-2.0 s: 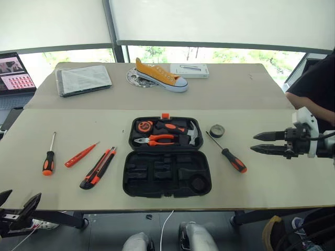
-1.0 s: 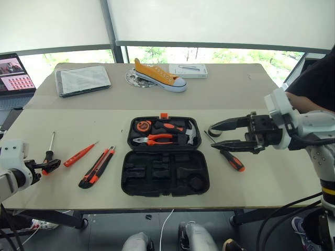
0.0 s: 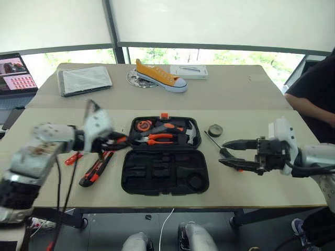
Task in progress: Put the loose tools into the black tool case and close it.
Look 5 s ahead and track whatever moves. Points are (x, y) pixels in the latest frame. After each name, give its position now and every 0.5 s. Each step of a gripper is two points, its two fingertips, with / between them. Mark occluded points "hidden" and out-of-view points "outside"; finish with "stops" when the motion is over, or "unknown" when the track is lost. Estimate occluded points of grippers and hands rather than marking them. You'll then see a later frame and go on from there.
black and orange screwdriver: (139, 136) (153, 155) (157, 155) stops
black and orange screwdriver: (229, 155) (229, 155) (229, 155) (229, 155) (229, 155) (229, 155) (229, 155) (214, 135) (181, 159) (177, 163) (176, 163)
left gripper: (128, 138)/(130, 143) (143, 153)/(142, 158) (149, 149)/(147, 156) (155, 146)/(152, 153) (162, 154)/(161, 156) (155, 131)/(156, 148) (156, 132)/(159, 155) (133, 147)/(135, 172) (129, 152)/(130, 179) (130, 150)/(132, 176) (131, 147)/(134, 173)
right gripper: (222, 145)/(218, 161) (222, 150)/(219, 165) (224, 147)/(218, 163) (223, 145)/(217, 160) (222, 144)/(216, 159) (249, 153)/(239, 162) (238, 161)/(231, 164) (227, 142)/(224, 149) (192, 155)/(191, 164) (188, 154)/(189, 167) (178, 155)/(177, 165)

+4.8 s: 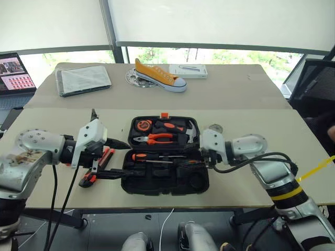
orange voltage tester pen: (81, 155) (81, 155) hidden hidden hidden (77, 155) (125, 161) (148, 165) (149, 167) stops
left gripper: (131, 147)/(134, 173) (131, 147)/(134, 173) (129, 150)/(133, 175) (110, 149)/(115, 168) (92, 149)/(97, 161) (78, 152)/(82, 155) (124, 157)/(125, 162) (143, 160)/(143, 168) (140, 156)/(141, 169) (138, 152)/(138, 170) (145, 160)/(144, 165)
right gripper: (181, 152)/(179, 166) (174, 159)/(173, 163) (172, 159)/(171, 163) (177, 152)/(175, 160) (182, 145)/(179, 158) (188, 139)/(184, 156) (196, 150)/(192, 168) (198, 154)/(195, 171) (197, 153)/(193, 169) (196, 152)/(192, 168) (196, 150)/(192, 165)

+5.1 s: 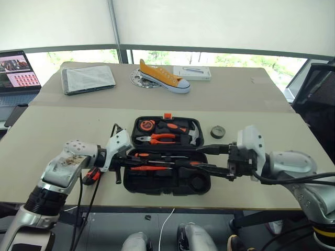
orange and black utility knife: (98, 168) (98, 168) (98, 168) (98, 168) (98, 168) (98, 168) (98, 168) (98, 168) (98, 168) (107, 163) (146, 159)
left gripper: (147, 162)/(146, 164) (148, 163)/(147, 166) (148, 167)/(147, 169) (127, 152)/(133, 167) (136, 157)/(140, 167) (146, 161)/(146, 167) (143, 160)/(143, 165) (68, 183)/(85, 194) (80, 171)/(96, 184) (101, 163)/(107, 172) (135, 155)/(133, 170)
right gripper: (196, 150)/(192, 165) (195, 151)/(191, 167) (194, 150)/(190, 166) (186, 147)/(184, 163) (189, 149)/(186, 164) (193, 150)/(189, 166) (194, 150)/(189, 166) (179, 149)/(179, 166) (178, 151)/(178, 168) (183, 154)/(182, 171) (192, 158)/(189, 175)

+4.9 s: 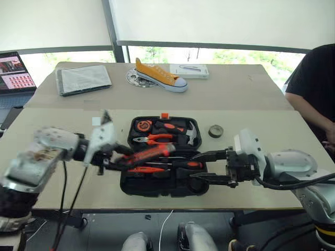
orange and black utility knife: (145, 156) (151, 173) (155, 183) stops
roll of black tape: (217, 131) (217, 131) (217, 131) (217, 131) (217, 131) (217, 131) (217, 131) (217, 131) (217, 131) (208, 158) (200, 178)
left gripper: (134, 152)/(132, 167) (141, 164)/(136, 185) (148, 166)/(144, 188) (151, 172)/(149, 182) (152, 178)/(151, 180) (156, 169)/(154, 172) (159, 161)/(158, 165) (156, 138)/(158, 151) (152, 125)/(157, 150) (155, 145)/(152, 172) (158, 159)/(150, 189)
right gripper: (191, 158)/(189, 175) (194, 157)/(190, 174) (195, 156)/(190, 173) (195, 158)/(190, 174) (196, 159)/(192, 175) (202, 156)/(197, 173) (207, 154)/(202, 170) (217, 138)/(212, 149) (214, 132)/(209, 140) (206, 160)/(203, 166) (199, 181)/(197, 188)

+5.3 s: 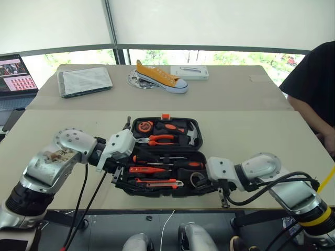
black and orange screwdriver: (158, 157) (158, 157) (158, 157) (159, 161) (161, 173) (161, 172) (161, 172) (161, 167) (160, 143) (161, 142) hidden
black and orange screwdriver: (178, 165) (178, 165) (178, 165) (182, 168) (185, 180) (185, 180) (185, 179) (185, 173) (181, 149) (183, 145) hidden
orange voltage tester pen: (149, 169) (149, 169) (149, 169) (151, 172) (153, 187) (153, 186) (154, 186) (154, 180) (153, 155) (153, 149) hidden
orange and black utility knife: (156, 184) (156, 184) (156, 184) (157, 187) (160, 203) (161, 203) (162, 202) (162, 196) (160, 168) (159, 155) hidden
roll of black tape: (198, 180) (198, 183) (199, 184) (199, 187) (206, 201) (206, 200) (207, 198) (206, 191) (200, 165) (202, 153) hidden
black tool case: (166, 157) (166, 157) (166, 157) (169, 161) (172, 173) (172, 172) (173, 172) (173, 165) (170, 132) (172, 137) (173, 154)
left gripper: (159, 159)/(152, 189) (140, 157)/(136, 175) (115, 155)/(115, 157) (127, 162)/(127, 164) (127, 176)/(127, 178) (129, 165)/(129, 168) (132, 154)/(132, 156) (133, 139)/(133, 142) (130, 114)/(130, 117) (125, 129)/(127, 133) (96, 144)/(106, 155)
right gripper: (196, 183)/(195, 190) (204, 168)/(205, 175) (217, 152)/(217, 154) (209, 161)/(209, 163) (213, 169)/(213, 172) (210, 161)/(210, 164) (207, 152)/(207, 154) (205, 140)/(205, 142) (206, 117)/(206, 119) (211, 134)/(211, 139) (227, 166)/(224, 179)

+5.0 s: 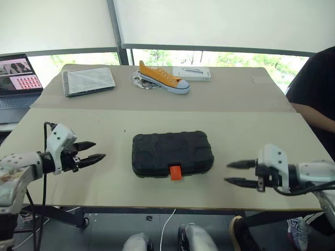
left gripper: (96, 144)/(106, 155) (121, 143)/(125, 149) (147, 147)/(147, 150) (157, 145)/(157, 147) (170, 155)/(168, 157) (179, 162)/(178, 164) (179, 159)/(177, 162) (180, 157)/(179, 159) (181, 155)/(180, 158) (181, 155)/(180, 158) (141, 145)/(140, 161)
right gripper: (227, 166)/(224, 179) (219, 166)/(218, 172) (213, 156)/(213, 158) (212, 166)/(212, 168) (206, 173)/(206, 175) (200, 176)/(200, 178) (196, 159)/(196, 162) (198, 168)/(198, 170) (197, 171)/(197, 173) (193, 151)/(193, 153) (233, 155)/(229, 169)

